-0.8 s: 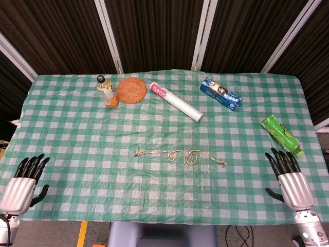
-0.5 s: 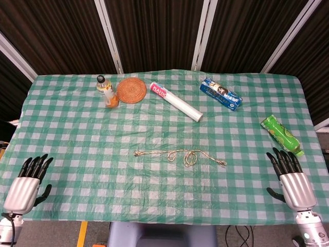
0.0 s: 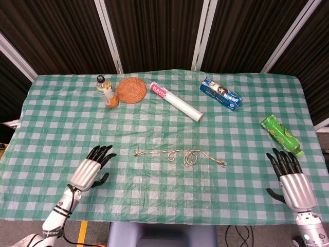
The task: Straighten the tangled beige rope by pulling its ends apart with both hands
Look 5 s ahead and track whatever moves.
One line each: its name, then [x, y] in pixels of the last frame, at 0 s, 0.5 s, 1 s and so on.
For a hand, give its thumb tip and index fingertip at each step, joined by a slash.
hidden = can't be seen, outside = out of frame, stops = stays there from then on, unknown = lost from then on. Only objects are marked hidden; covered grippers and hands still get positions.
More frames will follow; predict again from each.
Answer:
beige rope: [181, 156] [181, 156] [181, 156] [181, 156] [181, 156] [181, 156] [177, 157] [171, 157] [170, 157] stops
left robot hand: [107, 174]/[116, 154] [126, 165]/[131, 154] [139, 157]/[141, 153] [141, 156]/[143, 152] [140, 156]/[142, 153] [138, 157]/[139, 154] [133, 158]/[134, 155] [127, 158]/[128, 156] [125, 157]/[126, 155] stops
right robot hand: [267, 189]/[267, 154] [268, 189]/[268, 153] [269, 189]/[269, 153] [272, 189]/[272, 153] [273, 189]/[274, 153] [266, 188]/[265, 153] [251, 183]/[248, 158] [226, 169]/[224, 159] [211, 157]/[209, 150] [206, 156]/[204, 151] [206, 156]/[204, 152]

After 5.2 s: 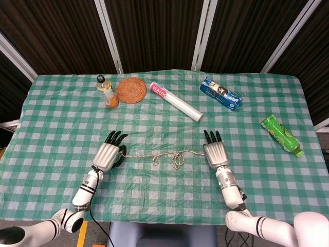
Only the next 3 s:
beige rope: [168, 157] [169, 157] [172, 159] [172, 160] [171, 161] [167, 165] [167, 165]
left robot hand: [123, 156]/[124, 154] [111, 156]/[112, 154] [90, 159]/[91, 156] [79, 162]/[80, 159] [77, 162]/[78, 160] [79, 164]/[82, 158] [70, 166]/[70, 146]
right robot hand: [207, 155]/[205, 151] [227, 153]/[225, 148] [256, 153]/[254, 149] [265, 159]/[264, 155] [267, 161]/[266, 157] [266, 164]/[263, 153] [268, 165]/[266, 144]

